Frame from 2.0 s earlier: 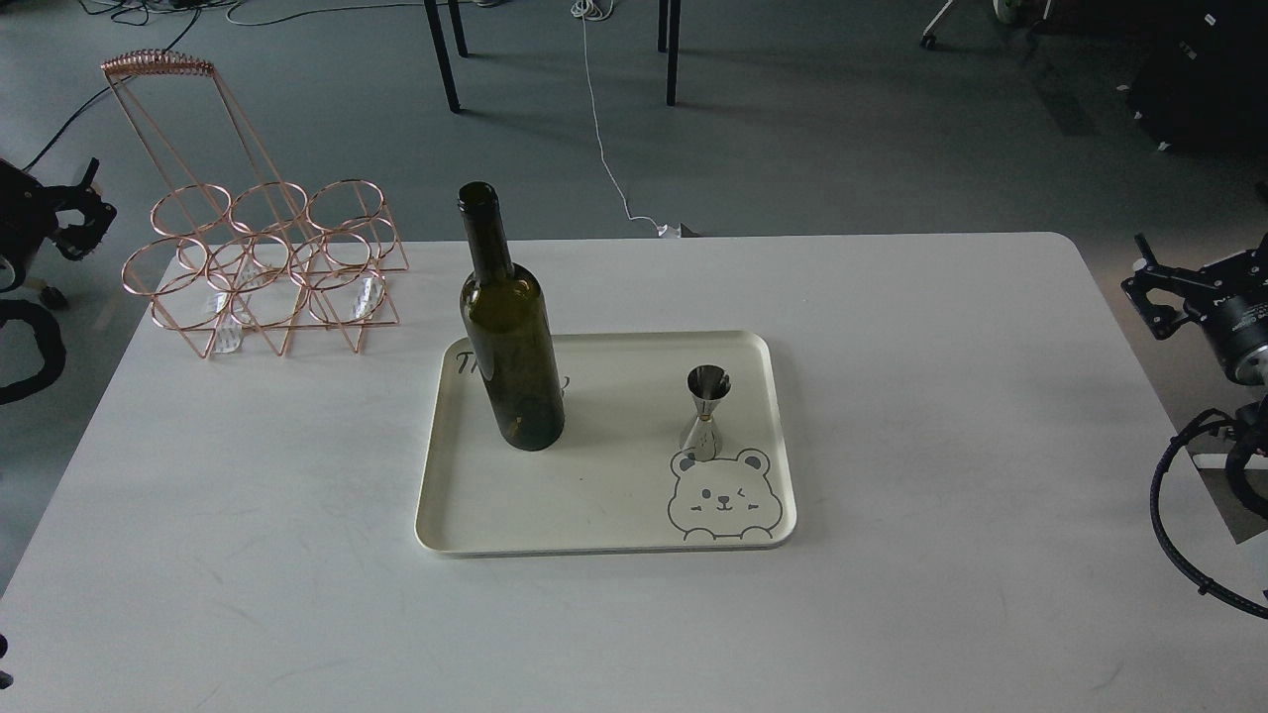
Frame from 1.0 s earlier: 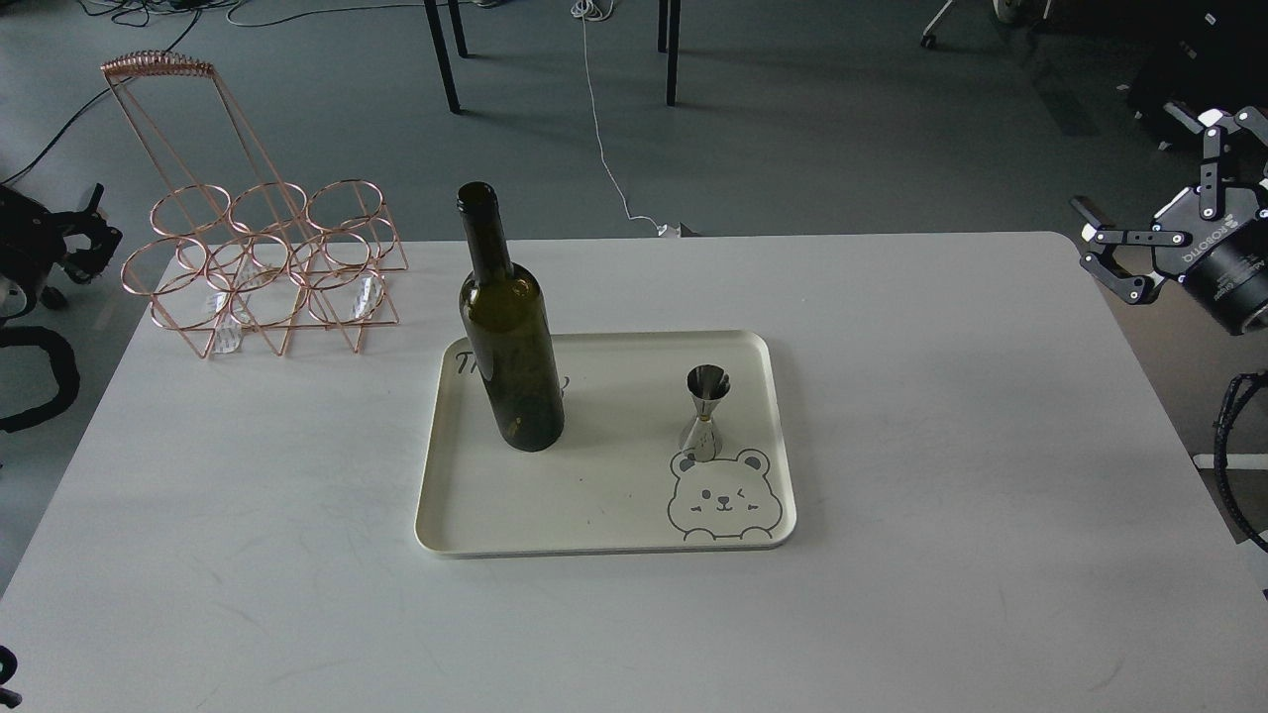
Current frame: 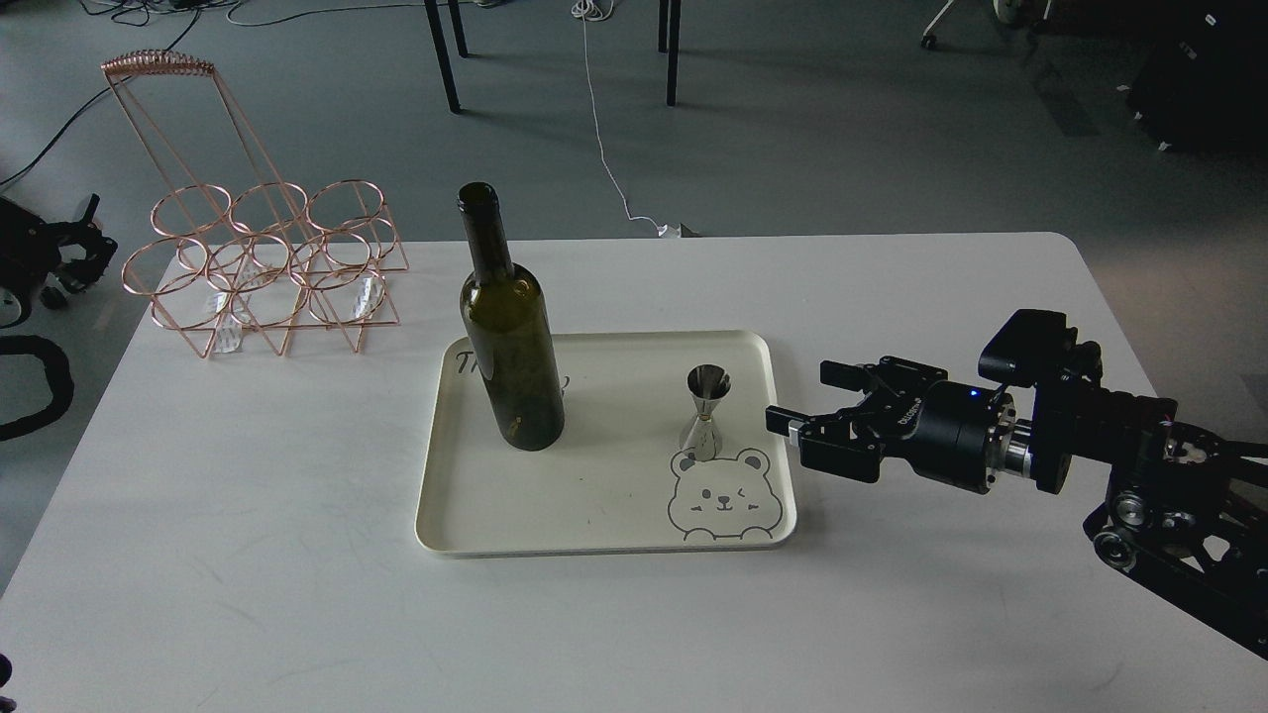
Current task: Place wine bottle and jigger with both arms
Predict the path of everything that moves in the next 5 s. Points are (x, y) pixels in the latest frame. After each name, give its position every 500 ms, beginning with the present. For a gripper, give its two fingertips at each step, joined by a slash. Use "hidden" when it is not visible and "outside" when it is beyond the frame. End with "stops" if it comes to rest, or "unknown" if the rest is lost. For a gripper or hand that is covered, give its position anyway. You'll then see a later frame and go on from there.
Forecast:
steel jigger: (703, 412) (703, 412) (703, 412) (701, 414) (712, 405) (730, 390) (840, 339) (947, 359) (976, 387) (975, 405) (968, 415)
robot's right gripper: (768, 420)/(817, 379) (708, 448)/(749, 390) (675, 437)/(713, 387) (672, 422)/(690, 399) (681, 414)/(687, 406) (681, 396)/(685, 391) (788, 308)/(793, 303) (912, 331)/(917, 328) (946, 354)/(955, 348) (936, 384)/(955, 373) (928, 395)/(961, 376)

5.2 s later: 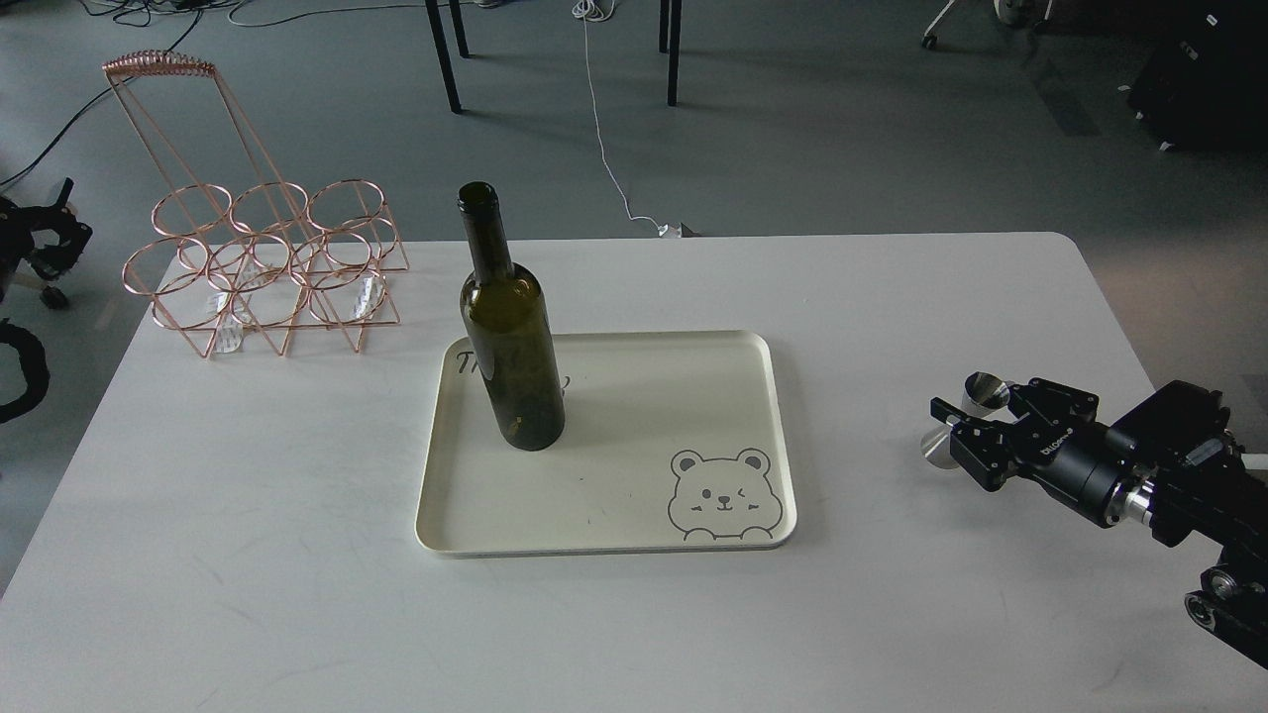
dark green wine bottle: (509, 331) (509, 331) (509, 331) (509, 331) (509, 331) (509, 331) (509, 330) (510, 330) (516, 333) (469, 278) (336, 158)
robot's left gripper: outside/(46, 179) outside/(20, 174) outside outside (375, 189)/(320, 198) (458, 244)/(397, 207) (518, 264)/(461, 226) (534, 250)/(482, 224) (517, 236)/(497, 226) (475, 159)/(461, 153) outside
robot's right gripper: (930, 416)/(984, 383) (1002, 396)/(1069, 361) (1074, 112)/(1124, 134) outside/(1180, 30) outside/(1200, 50) outside/(1213, 46) outside/(1216, 39) outside/(1236, 30) outside/(1241, 25) outside/(1243, 25) outside/(1257, 17)

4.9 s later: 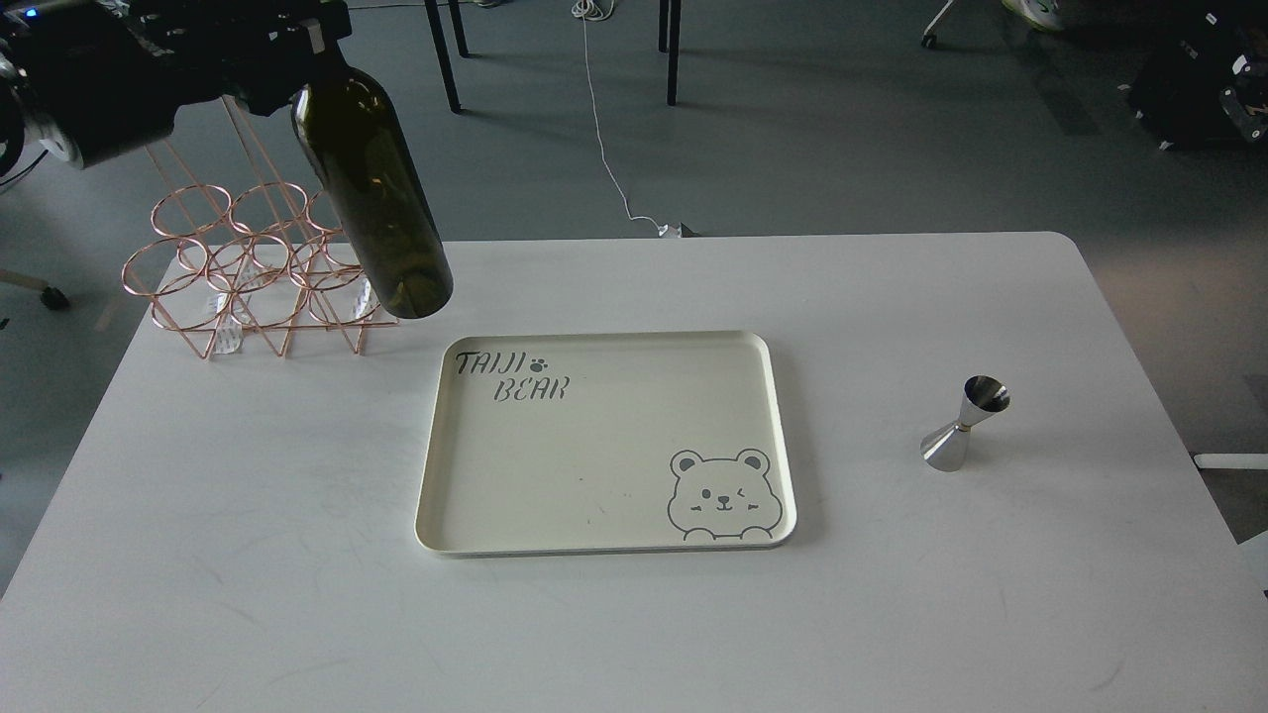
dark green wine bottle: (361, 164) (278, 143) (267, 139) (281, 148) (305, 187) (308, 203) (311, 226) stops
robot's left gripper: (333, 11)/(317, 5) outside outside (248, 6)/(231, 3) (281, 70)/(261, 66) (289, 90)/(261, 85) (302, 108)/(250, 101) (286, 59)/(213, 65) outside outside outside
robot's right gripper: outside/(1257, 18) outside/(1256, 17) outside/(1256, 18) outside/(1254, 17) outside/(1255, 18) outside/(1254, 19) outside/(1250, 20) outside/(1252, 20) outside outside outside/(1193, 178)

